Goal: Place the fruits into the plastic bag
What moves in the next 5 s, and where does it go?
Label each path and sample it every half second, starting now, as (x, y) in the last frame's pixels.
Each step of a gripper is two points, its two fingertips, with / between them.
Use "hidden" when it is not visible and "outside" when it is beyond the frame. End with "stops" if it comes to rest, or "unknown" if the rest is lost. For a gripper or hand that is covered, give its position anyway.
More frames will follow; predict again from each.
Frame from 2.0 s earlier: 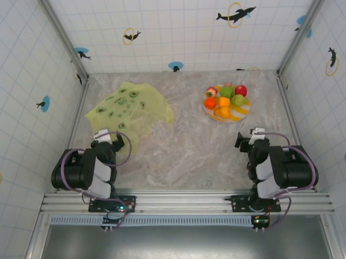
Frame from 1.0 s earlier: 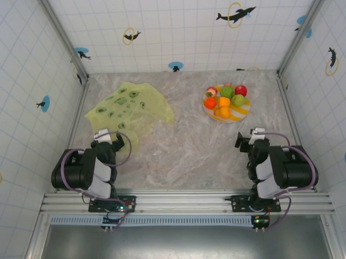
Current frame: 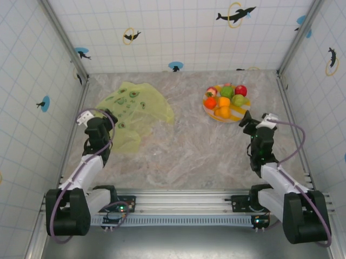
yellow-green plastic bag: (129, 113) (129, 113) (129, 113) (130, 114) (132, 114) (132, 114) (138, 115) (146, 116) (157, 116) (159, 119) (158, 122)
robot's left gripper: (95, 122)/(108, 110) (124, 130)/(141, 123) (130, 137)/(139, 135) (142, 132)/(142, 132) (142, 134)/(142, 134) (140, 139)/(140, 139) (133, 141)/(144, 140) (120, 110)/(142, 109) (140, 112)/(160, 118) (139, 128)/(157, 137) (135, 117)/(154, 126)
robot's right gripper: (248, 111)/(266, 119) (207, 120)/(225, 119) (193, 125)/(211, 122) (172, 127)/(184, 115) (168, 120)/(179, 107) (172, 114)/(172, 114) (173, 104)/(173, 104) (181, 110)/(181, 110) (190, 112)/(190, 112) (194, 108)/(194, 108) (194, 107)/(194, 107)

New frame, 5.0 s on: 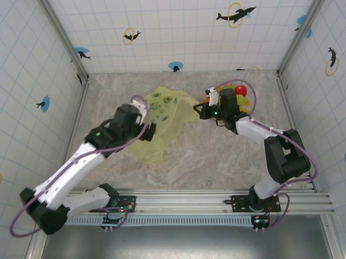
yellow-green plastic bag: (158, 122) (158, 122) (158, 123) (158, 123) (162, 126) (161, 125) (160, 127) (160, 129) (160, 131) stops
yellow-orange pear: hidden hidden hidden (223, 112) (223, 112) (223, 112) (223, 112) (224, 111) (224, 110) (208, 126) (190, 142)
robot's left gripper: (135, 117)/(155, 126) (155, 119)/(171, 128) (164, 120)/(164, 120) (157, 109)/(157, 109) (161, 112)/(161, 112) (158, 106)/(158, 106) (158, 108)/(158, 108) (158, 109)/(158, 109) (158, 113)/(158, 113) stops
robot's right gripper: (194, 107)/(194, 107) (192, 109)/(192, 109) (193, 110)/(193, 110) (184, 101)/(192, 99) (203, 104)/(218, 101) (223, 111)/(238, 116) (218, 109)/(230, 115) (218, 111)/(227, 116) (222, 110)/(230, 114) (199, 128)/(207, 122) (188, 152)/(194, 142)

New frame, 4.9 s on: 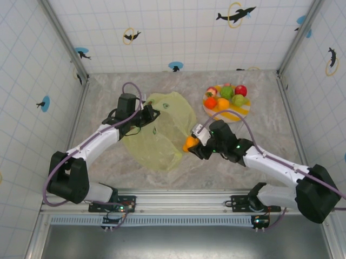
yellow-green plastic bag: (160, 131) (165, 132) (181, 136) (183, 133) (179, 130) (176, 128) (169, 126) (166, 126) (165, 128) stops
yellow-orange pear: (191, 143) (188, 140) (195, 132) (192, 132) (181, 133) (169, 135) (158, 132) (154, 131) stops
robot's left gripper: (159, 113)/(159, 113) (163, 115)/(163, 115) (178, 118)/(178, 118) (187, 120)/(187, 120) (190, 119)/(190, 119) (174, 110)/(174, 110) (156, 108)/(156, 108) (155, 110)/(155, 110) (156, 111)/(156, 111) stops
robot's right gripper: (189, 149)/(195, 140) (183, 153)/(189, 142) (192, 137)/(202, 131) (189, 141)/(199, 139) (177, 133)/(188, 134) (180, 134)/(192, 133) (179, 128)/(192, 122) (191, 119)/(206, 114) (219, 105)/(236, 108) (217, 99)/(232, 103) (217, 100)/(229, 103)

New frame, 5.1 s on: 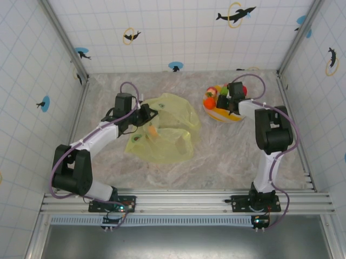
yellow-orange peach: (223, 104) hidden (209, 137) (192, 136) (186, 134) (182, 140) (171, 136) (148, 148) stops
robot's left gripper: (157, 113)/(157, 113) (157, 114)/(157, 114) (158, 113)/(158, 113) (159, 114)/(159, 114) (168, 116)/(168, 116) (171, 116)/(171, 116) (172, 117)/(172, 117) (172, 117)/(172, 117) (161, 112)/(161, 112) (159, 115)/(159, 115) (158, 115)/(158, 115)
robot's right gripper: (218, 101)/(229, 103) (222, 104)/(232, 106) (203, 136)/(212, 133) (184, 138)/(191, 133) (181, 134)/(187, 130) (176, 140)/(184, 138) (161, 135)/(169, 136) (162, 134)/(172, 135) (175, 142)/(185, 138) (186, 138)/(196, 132) (206, 111)/(221, 108)

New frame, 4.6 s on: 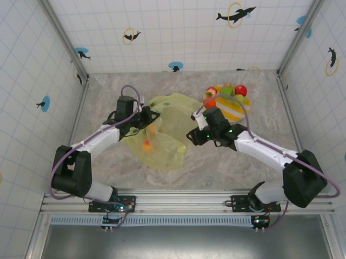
deep orange tangerine: (210, 103) (210, 103) (210, 103) (210, 103) (210, 104) hidden (210, 121) (195, 142) (185, 136) (177, 127) (172, 121)
robot's right gripper: (187, 136)/(197, 130) (208, 109)/(223, 107) (206, 102)/(221, 98) (203, 102)/(217, 97) (205, 105)/(214, 101) (213, 104)/(222, 101) (199, 124)/(208, 120) (189, 147)/(196, 141) (180, 138)/(187, 133) (170, 128)/(178, 125) (162, 116)/(173, 117)

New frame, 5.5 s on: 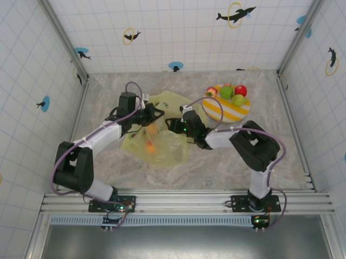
red peach with green leaf: (211, 92) (211, 92) (211, 92) (211, 92) (211, 92) (211, 92) (211, 92) hidden hidden hidden (198, 135)
robot's right gripper: (166, 120)/(177, 120) (180, 130)/(190, 126) (192, 126)/(200, 121) (216, 99)/(231, 99) (206, 83)/(220, 86) (204, 83)/(218, 86) (205, 86)/(218, 89) (206, 89)/(217, 92) (206, 89)/(216, 91) (207, 111)/(218, 111) (190, 138)/(199, 133)

